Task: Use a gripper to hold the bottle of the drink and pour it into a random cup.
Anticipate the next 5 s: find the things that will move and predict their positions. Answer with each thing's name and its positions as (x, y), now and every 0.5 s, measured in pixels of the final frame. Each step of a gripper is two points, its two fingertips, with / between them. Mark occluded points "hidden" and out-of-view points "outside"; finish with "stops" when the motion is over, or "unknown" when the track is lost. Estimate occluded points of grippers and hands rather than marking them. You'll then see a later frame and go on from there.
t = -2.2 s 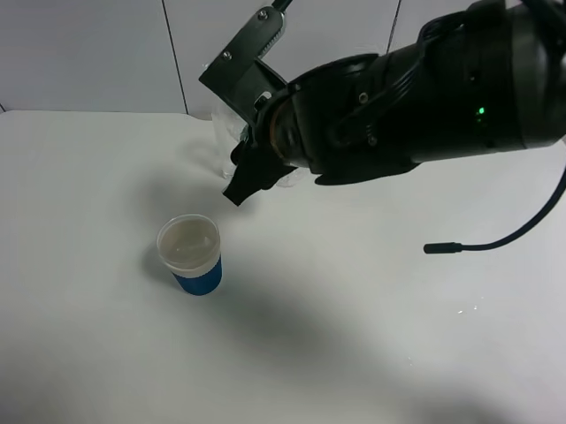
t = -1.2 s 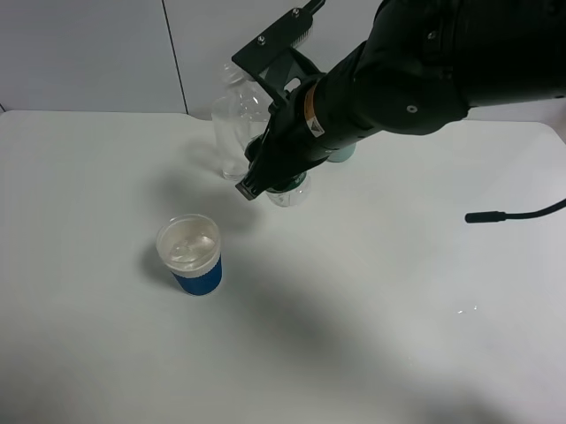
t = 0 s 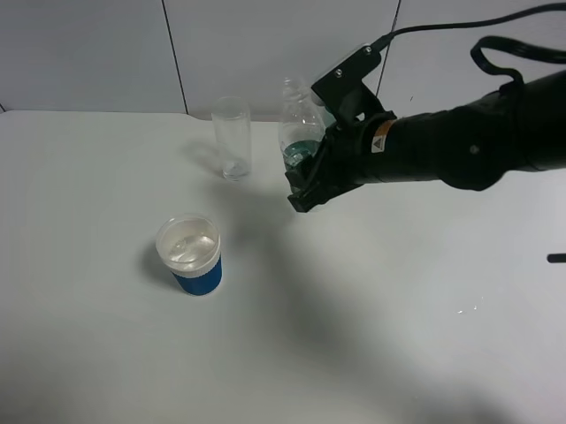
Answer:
clear plastic bottle with green label: (302, 148) (310, 161) (317, 173) (324, 185) stops
black robot gripper: (288, 174)/(325, 170) (294, 185)/(332, 180) (299, 197)/(338, 191) (305, 208)/(345, 201) (299, 211)/(352, 204) (297, 203)/(356, 196) (299, 185)/(358, 178) (301, 167)/(359, 160) (323, 133)/(381, 130) (399, 103)/(451, 102) (500, 86)/(548, 86)

